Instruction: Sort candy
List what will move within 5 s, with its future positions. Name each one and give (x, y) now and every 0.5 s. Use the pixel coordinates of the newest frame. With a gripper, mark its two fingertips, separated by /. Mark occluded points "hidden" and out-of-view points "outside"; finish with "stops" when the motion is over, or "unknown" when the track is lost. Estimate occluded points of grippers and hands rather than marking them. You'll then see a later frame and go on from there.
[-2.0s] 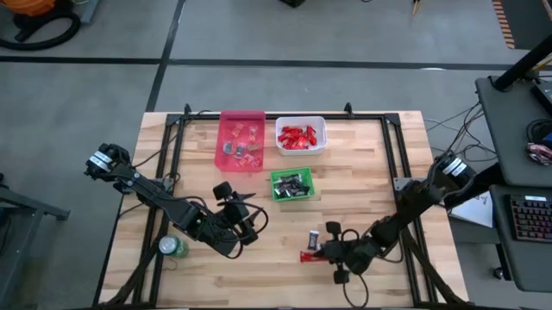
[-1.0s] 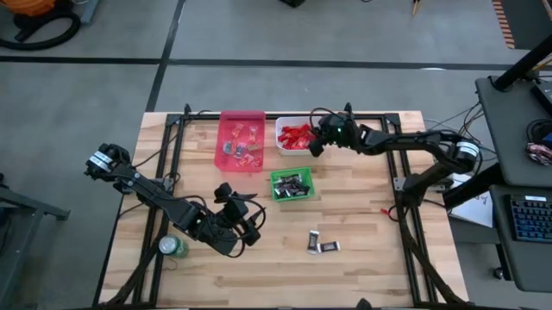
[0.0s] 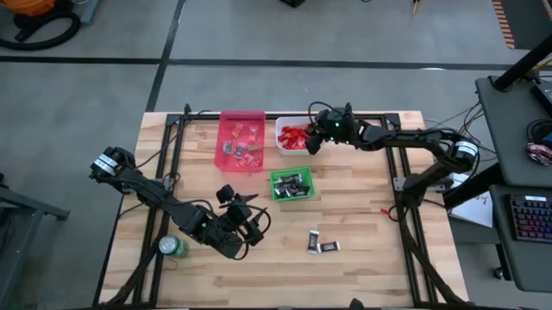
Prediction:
brown and silver chocolate bar: (329, 247) (329, 247) (329, 247) (329, 247) (329, 247) (329, 247) (326, 248) (320, 236) (311, 219) (309, 215) (306, 215)
robot's right gripper: (304, 130)/(307, 125) (299, 189)/(295, 180) (318, 234)/(315, 224) (329, 249)/(327, 238) (329, 246)/(327, 236) (326, 252)/(324, 244) (324, 251)/(323, 248) (323, 242)/(322, 238) (308, 191)/(308, 191) (308, 206)/(308, 206) (312, 217)/(312, 217)

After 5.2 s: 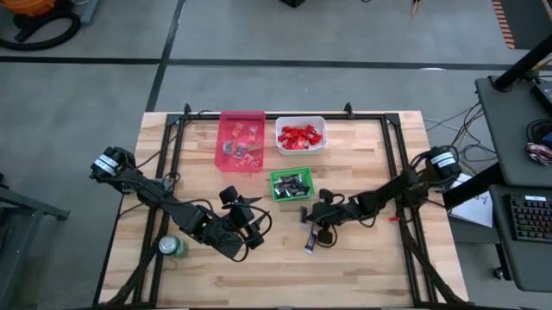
brown and silver chocolate bar: (304, 215) (294, 225) stops
robot's left gripper: (262, 199)/(268, 211) (266, 208)/(271, 220) (273, 220)/(275, 226) (286, 228)/(286, 228) (284, 226)/(284, 226) stops
robot's right gripper: (307, 220)/(307, 220) (299, 224)/(299, 224) (307, 220)/(307, 220) (304, 222)/(304, 222) (303, 226)/(303, 226) (301, 226)/(301, 225) (298, 230)/(298, 217) (293, 231)/(294, 217) (292, 228)/(293, 220) stops

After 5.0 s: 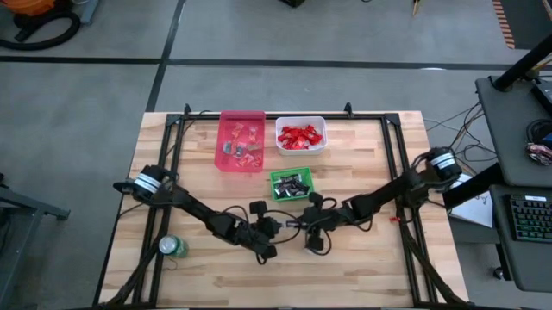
brown and silver chocolate bar: (295, 224) (295, 200) (288, 184) (290, 185) stops
brown and silver chocolate bar: (311, 242) (311, 242) (311, 242) (311, 242) (311, 242) (311, 242) (311, 242) (310, 244) (304, 234) (297, 216) (290, 193)
robot's left gripper: (281, 225)/(281, 225) (274, 223)/(274, 223) (268, 217)/(268, 217) (268, 217)/(268, 217) (268, 218)/(268, 218) (269, 219)/(269, 219) (270, 219)/(270, 219) (271, 219)/(271, 219) (271, 219)/(271, 219) (262, 216)/(262, 216) (243, 209)/(243, 209)
robot's right gripper: (295, 226)/(295, 222) (298, 200)/(299, 196) (292, 185)/(294, 179) (290, 186)/(293, 174) (304, 227)/(300, 214) (316, 244)/(310, 232) (313, 251)/(306, 240) (310, 251)/(306, 242) (307, 249)/(305, 245) (296, 227)/(296, 224) (288, 182)/(288, 178)

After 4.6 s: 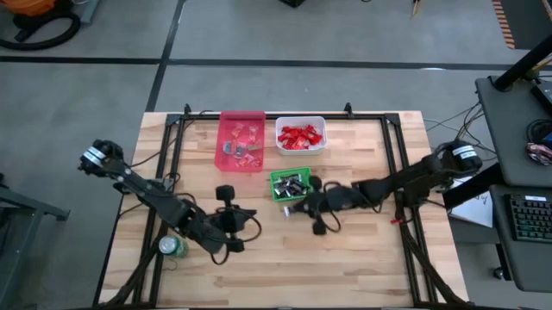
brown and silver chocolate bar: (294, 208) (289, 190) (290, 186) stops
robot's left gripper: (257, 212)/(257, 212) (240, 207)/(240, 207) (232, 189)/(232, 189) (226, 192)/(226, 192) (215, 198)/(215, 198) (219, 197)/(219, 197) stops
robot's right gripper: (293, 213)/(293, 210) (287, 181)/(288, 176) (287, 181)/(288, 170) (296, 178)/(297, 167) (308, 177)/(309, 165) (329, 177)/(330, 165) (334, 173)/(336, 165) (333, 182)/(335, 173) (341, 186)/(343, 175) (348, 181)/(349, 170) (351, 200)/(348, 188)

